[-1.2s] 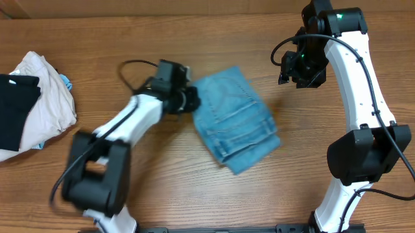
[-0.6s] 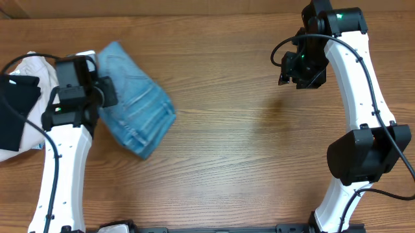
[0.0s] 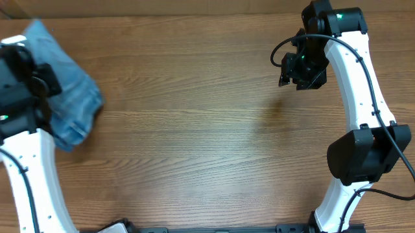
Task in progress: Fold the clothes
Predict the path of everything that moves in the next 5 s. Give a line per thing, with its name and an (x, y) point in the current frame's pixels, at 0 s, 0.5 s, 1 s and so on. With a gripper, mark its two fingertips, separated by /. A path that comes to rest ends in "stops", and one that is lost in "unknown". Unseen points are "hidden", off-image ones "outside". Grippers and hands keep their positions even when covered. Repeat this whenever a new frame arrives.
folded blue jeans: (57, 87) (49, 92) (40, 97) (34, 101) stops
robot's left gripper: (34, 75)/(34, 74) outside outside outside (61, 41)/(97, 33) (110, 75)/(146, 76) (89, 97)/(134, 103) (95, 140)/(137, 145) (96, 145)/(138, 150) stops
robot's right gripper: (280, 85)/(297, 88) (280, 86)/(297, 89) (280, 86)/(297, 89) (280, 84)/(296, 87) (268, 43)/(297, 49) (279, 44)/(309, 52) (304, 43)/(340, 52) (308, 100)/(344, 107) (303, 113)/(339, 121) (302, 93)/(339, 97) (317, 102)/(358, 101)

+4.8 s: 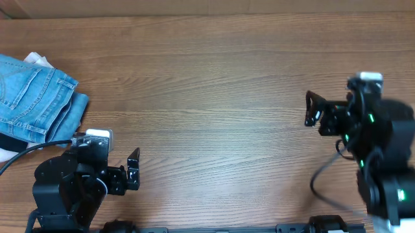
robot's left gripper: (96, 145)/(138, 150) (96, 145)/(138, 150) (96, 145)/(138, 150) (96, 145)/(138, 150) (96, 145)/(138, 150) (96, 146)/(138, 150) (98, 153)/(138, 155) (96, 129)/(137, 131) (107, 135)/(143, 138) stops
robot's right gripper: (309, 94)/(348, 95) (311, 117)/(351, 115) (302, 127)/(339, 123) (294, 132)/(328, 129) stops

